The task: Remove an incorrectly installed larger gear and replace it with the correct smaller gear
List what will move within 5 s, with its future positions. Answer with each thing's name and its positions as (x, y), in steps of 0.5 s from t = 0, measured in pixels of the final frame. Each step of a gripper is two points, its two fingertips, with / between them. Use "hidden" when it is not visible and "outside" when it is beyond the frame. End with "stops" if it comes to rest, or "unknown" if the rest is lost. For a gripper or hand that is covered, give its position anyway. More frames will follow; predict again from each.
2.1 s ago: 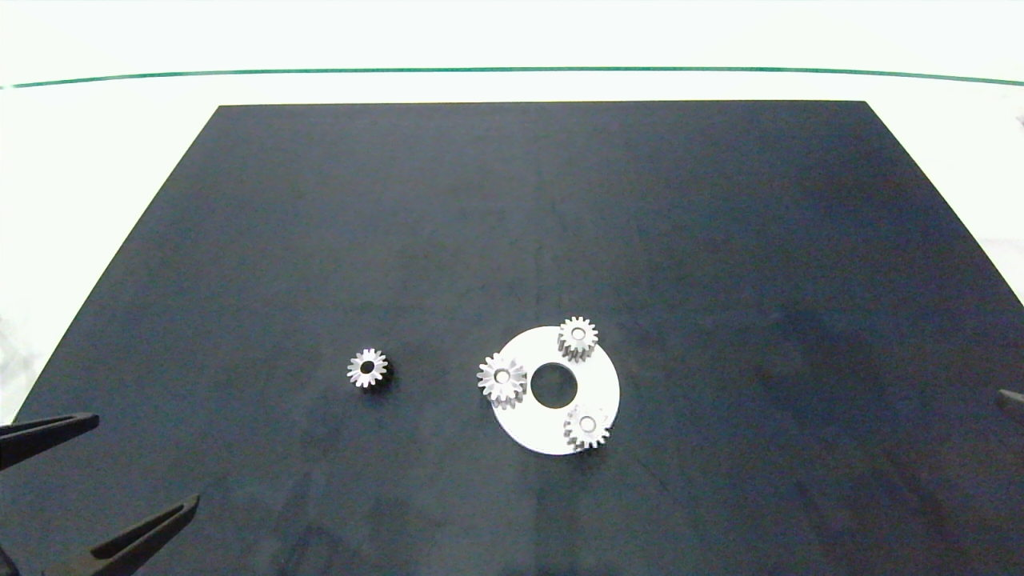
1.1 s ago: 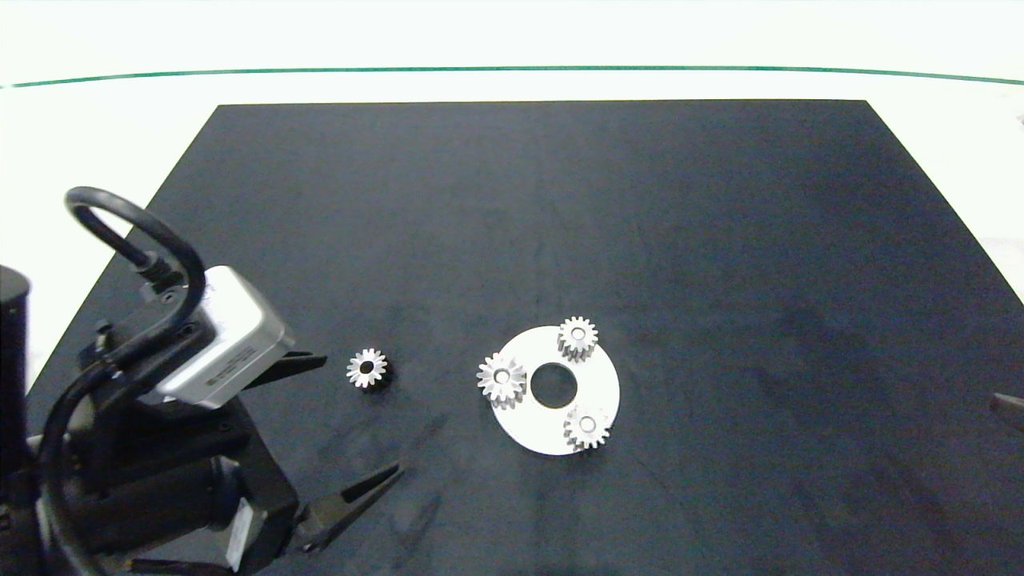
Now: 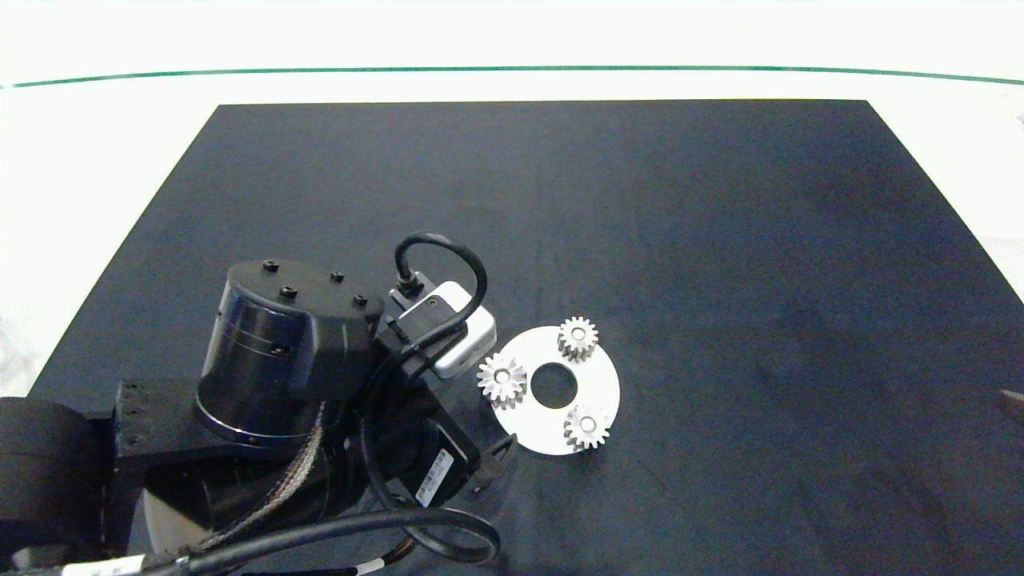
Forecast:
robot's left gripper: (435, 356)/(508, 437) (478, 347)/(550, 424) (473, 332)/(542, 402) (470, 338)/(536, 405) (470, 341)/(534, 408) (477, 345)/(534, 404) (483, 353)/(529, 402) (487, 359)/(524, 398) (493, 367)/(519, 395) (497, 375)/(514, 393) (498, 378)/(513, 393)

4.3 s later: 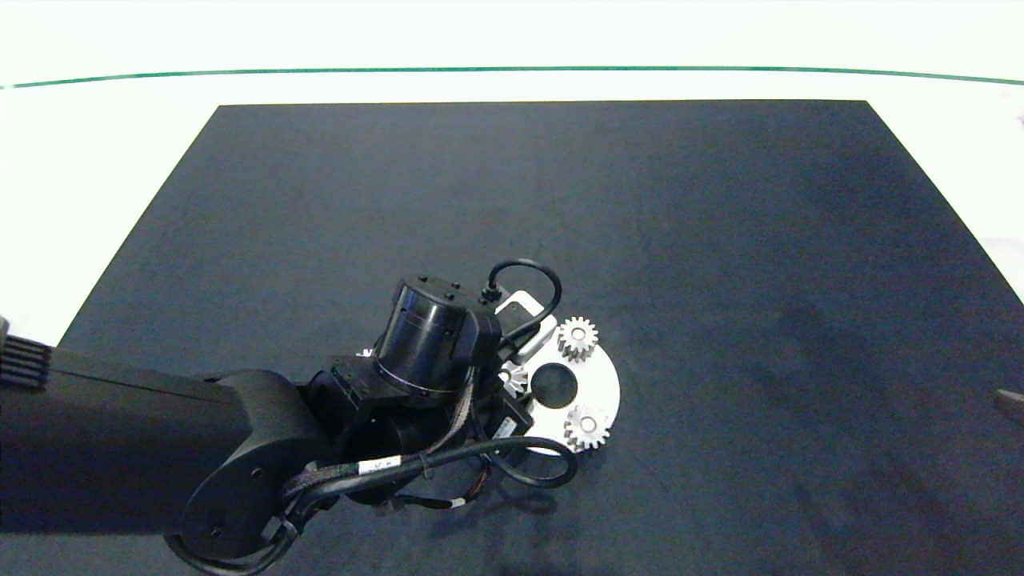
robot's left gripper: (495, 372)/(515, 394) (498, 378)/(513, 393) (498, 365)/(512, 380) (492, 356)/(508, 372) (503, 358)/(519, 374) (470, 340)/(539, 414) (470, 339)/(538, 413) (477, 349)/(544, 419) (485, 357)/(550, 426) (489, 361)/(546, 420) (492, 363)/(538, 411)

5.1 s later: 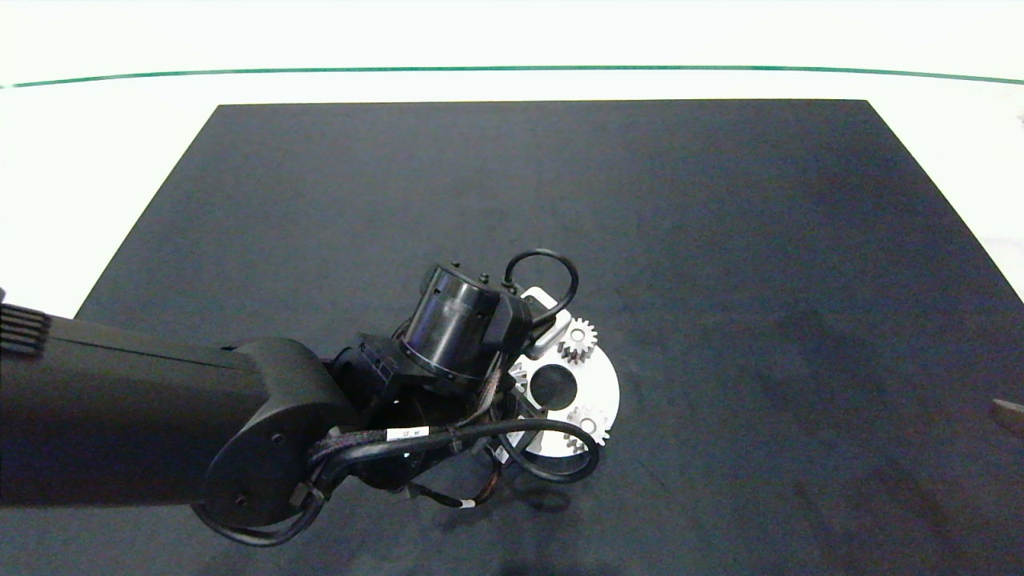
robot's left gripper: (493, 363)/(537, 409) (493, 366)/(527, 401) (491, 372)/(515, 396) (494, 381)/(508, 395) (494, 378)/(508, 392) (493, 377)/(507, 391) (492, 372)/(506, 387) (489, 379)/(503, 394) (465, 354)/(529, 423) stops

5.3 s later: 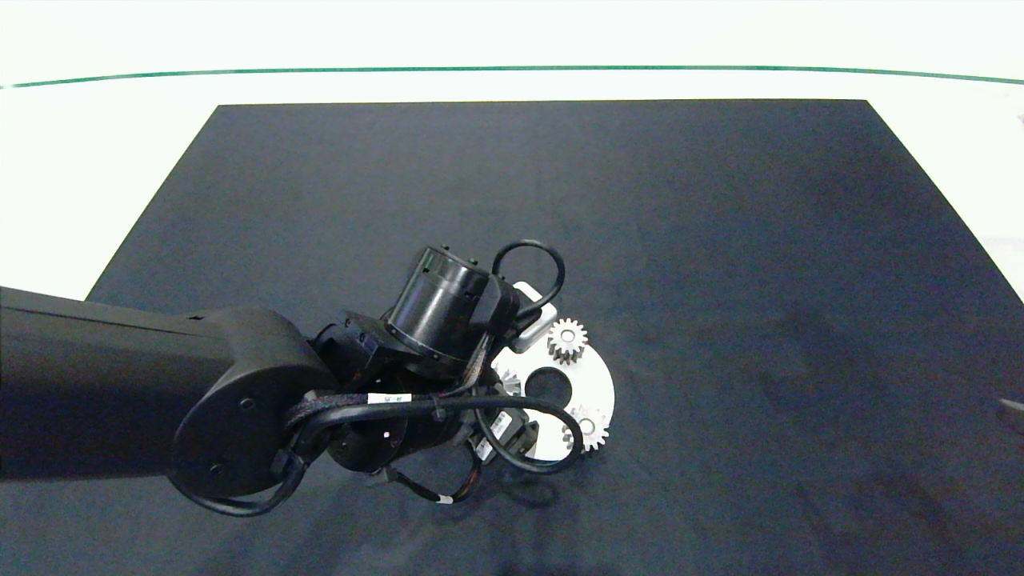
large silver gear: (498, 389) (498, 389) (498, 389) (498, 389) (498, 389) (498, 389) (496, 385) (484, 379) (471, 362) (399, 345) (299, 370)
robot's left gripper: (465, 353)/(528, 421) (466, 359)/(521, 421) (471, 364)/(517, 415) (476, 369)/(512, 410) (480, 376)/(507, 407) (483, 377)/(507, 403) (482, 376)/(506, 402) (471, 375)/(495, 402) (461, 361)/(487, 388) (386, 343)/(414, 366) (289, 362)/(319, 382)
robot's right gripper: (1012, 399)/outside (1014, 399)/outside (1015, 399)/outside (1015, 399)/outside (1015, 399)/outside (1016, 399)/outside (1016, 398)/outside (1018, 398)/outside (1021, 397)/outside outside outside

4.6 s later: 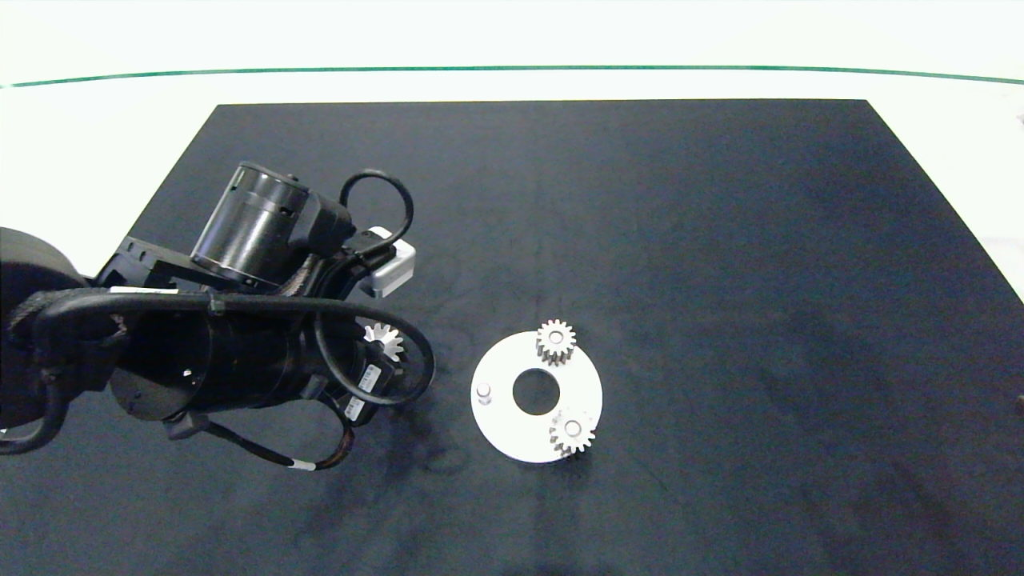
large silver gear: (381, 342) (279, 377) (257, 405) (256, 422) (264, 432) (271, 442) stops
robot's left gripper: (366, 344)/(394, 367) (266, 376)/(297, 396) (226, 411)/(260, 428) (242, 426)/(275, 442) (227, 419)/(311, 458) (243, 396)/(326, 435) (295, 385)/(372, 431) (324, 361)/(397, 404) (334, 356)/(403, 395) (339, 358)/(397, 390) (345, 362)/(391, 388)

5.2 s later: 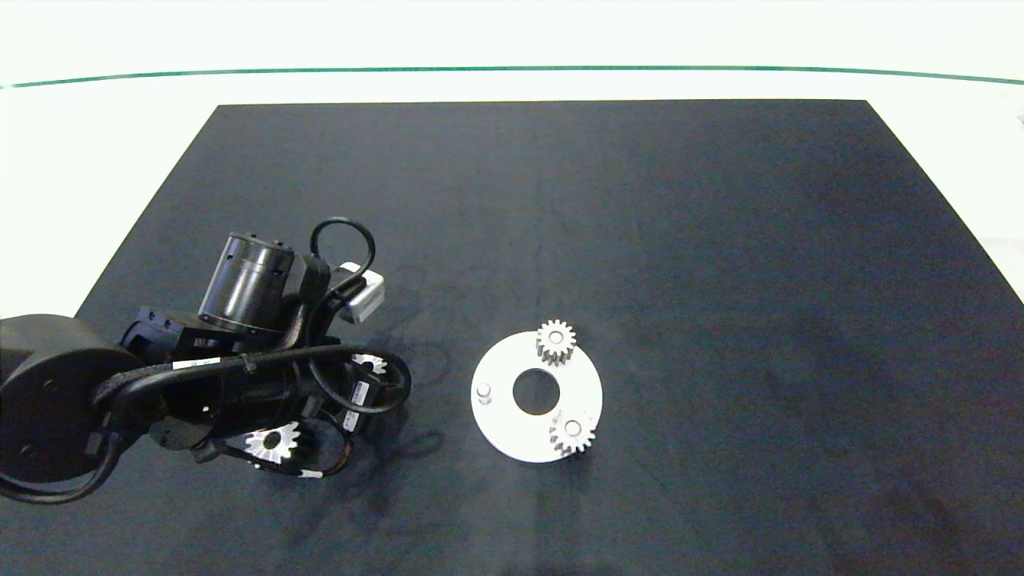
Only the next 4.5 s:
small silver gear: (368, 370) (368, 369) (369, 367) (367, 370) (381, 375) (441, 405) (468, 402) (484, 391) stops
robot's left gripper: (348, 363)/(390, 387) (354, 368)/(385, 386) (360, 369)/(380, 380) (361, 374)/(375, 382) (371, 377)/(385, 388) (435, 402)/(450, 418) (474, 390)/(489, 406) (484, 390)/(498, 405) (471, 380)/(484, 393) (475, 381)/(488, 394)

